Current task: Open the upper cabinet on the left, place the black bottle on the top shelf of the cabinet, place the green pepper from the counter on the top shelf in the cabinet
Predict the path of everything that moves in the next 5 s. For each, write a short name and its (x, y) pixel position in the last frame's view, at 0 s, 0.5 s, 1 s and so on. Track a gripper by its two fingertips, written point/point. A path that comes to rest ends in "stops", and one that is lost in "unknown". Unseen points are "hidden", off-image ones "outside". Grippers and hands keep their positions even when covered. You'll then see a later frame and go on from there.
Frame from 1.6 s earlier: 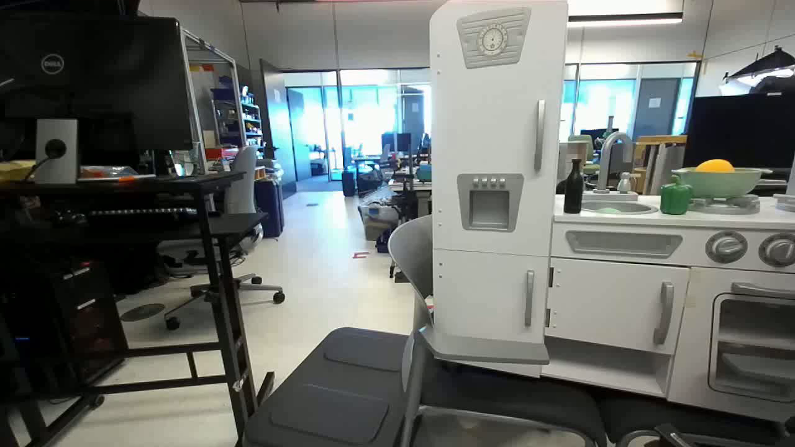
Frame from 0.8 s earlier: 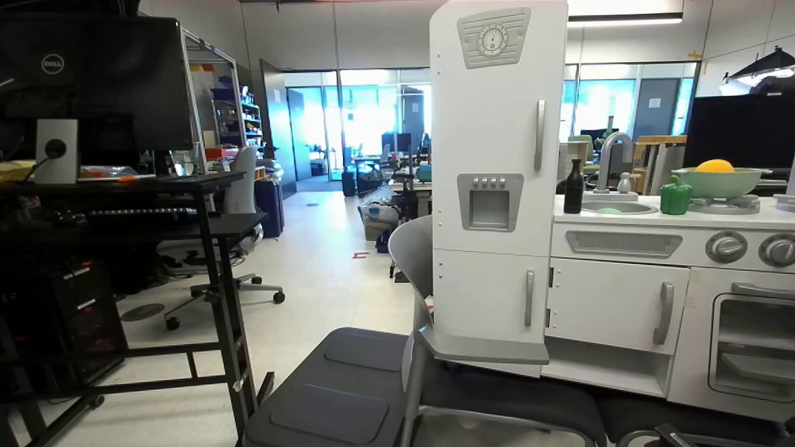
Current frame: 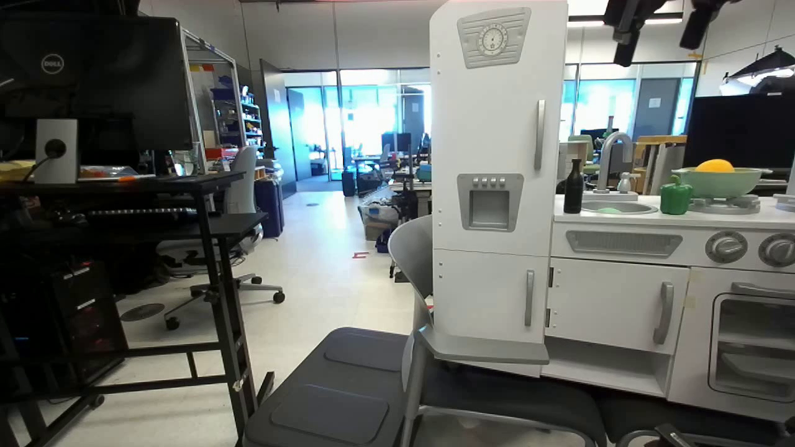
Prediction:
gripper: (684, 49)/(622, 65) (604, 93)/(550, 103) (589, 106)/(538, 114) (558, 117)/(510, 124) (556, 122)/(509, 129) (558, 120)/(510, 127) (553, 123)/(517, 130) (546, 129)/(535, 131) (544, 130)/(534, 131) (535, 130)/(525, 131) (521, 130)/(510, 132)

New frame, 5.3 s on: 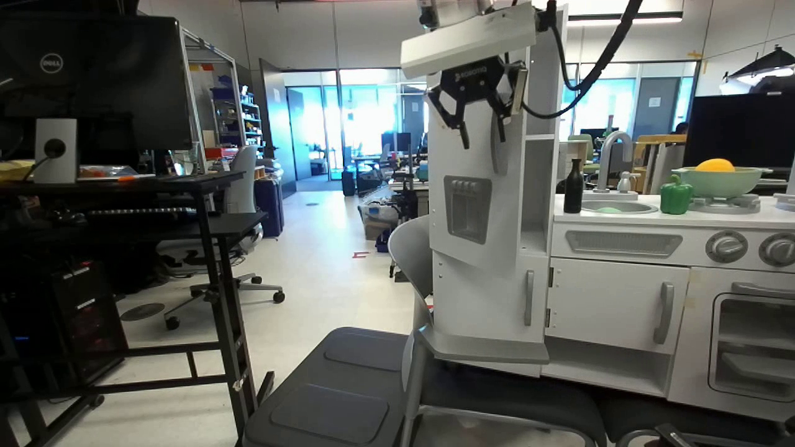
white cabinet door with ice dispenser: (477, 130) (462, 132) (445, 134) (414, 135) (379, 132) (373, 128) stops
gripper: (501, 138)/(470, 145) (446, 140)/(388, 155) (370, 110)/(290, 120) (462, 3)/outside (667, 12)/outside (698, 114)/(676, 129) (704, 138)/(687, 155) (672, 156)/(663, 176) (609, 173)/(605, 190) (597, 196)/(602, 211) (569, 194)/(578, 207)

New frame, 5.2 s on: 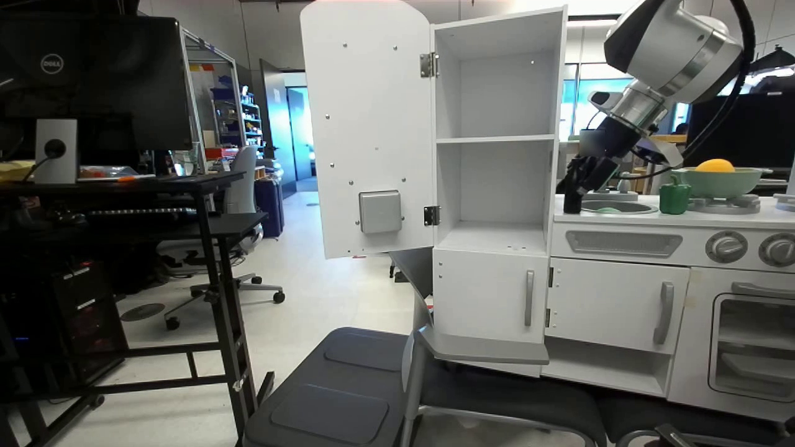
black bottle: (574, 190) (573, 190) (574, 189) (577, 188) (580, 186) (570, 144) (559, 95) (545, 60) (514, 82) (480, 106) (484, 111)
gripper: (561, 191)/(570, 203) (557, 191)/(566, 202) (557, 192)/(566, 201) (559, 198)/(562, 201) (563, 200)/(567, 202) (579, 188)/(585, 190) (568, 144)/(576, 145) (531, 80)/(533, 83) (507, 97)/(506, 103) (473, 117)/(471, 126) (483, 116)/(481, 125)

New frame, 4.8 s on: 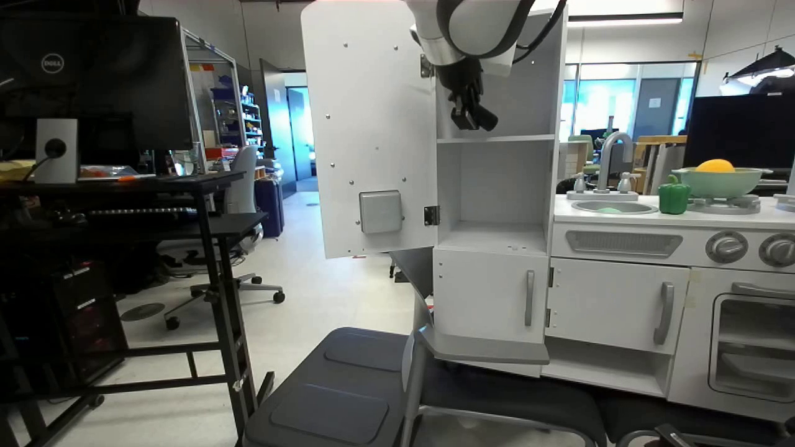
black bottle: (477, 113) (496, 107) (506, 112) (497, 131) (488, 132) stops
gripper: (476, 120)/(474, 129) (495, 112)/(493, 121) (509, 111)/(505, 127) (511, 99)/(503, 131) (490, 104)/(488, 134) (468, 112)/(471, 138) (461, 108)/(468, 131) (543, 95)/(540, 115) (682, 110)/(661, 133) outside (756, 100)/(697, 99)

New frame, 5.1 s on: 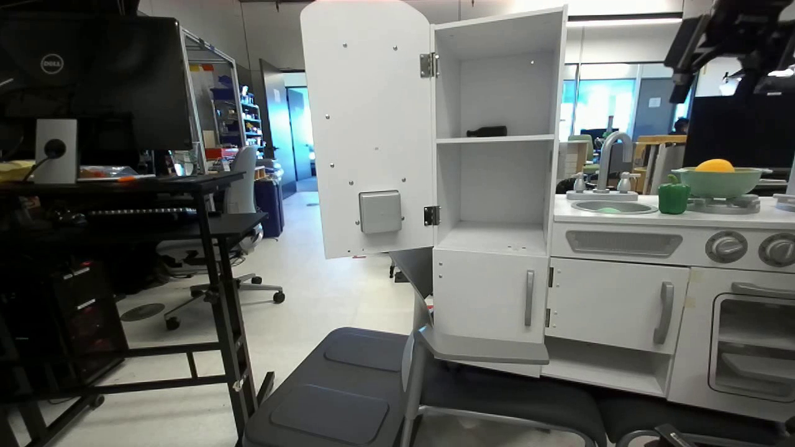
gripper: (737, 105)/(680, 104) (711, 151)/(657, 150) (747, 163)/(692, 164) (739, 170)/(687, 173) (717, 174)/(671, 178) (696, 177)/(656, 182) (692, 181)/(655, 186) (683, 190)/(648, 195) (677, 190)/(644, 194) (679, 191)/(646, 195) (671, 199)/(650, 202)

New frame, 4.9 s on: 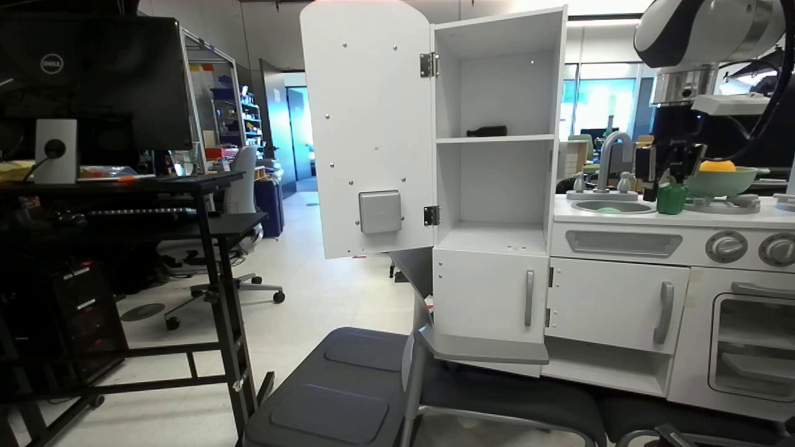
green pepper: (671, 197) (670, 196) (641, 178) (624, 163) (587, 136) (551, 109) (525, 93) (528, 106) (530, 120) (532, 127) (532, 127)
gripper: (673, 198)/(649, 201) (667, 200)/(651, 202) (633, 183)/(623, 184) (617, 170)/(616, 171) (607, 94)/(603, 100) (548, 76)/(537, 90) (520, 89)/(510, 106) (520, 98)/(512, 115) (518, 93)/(503, 125) (497, 97)/(486, 129) (467, 102)/(463, 129)

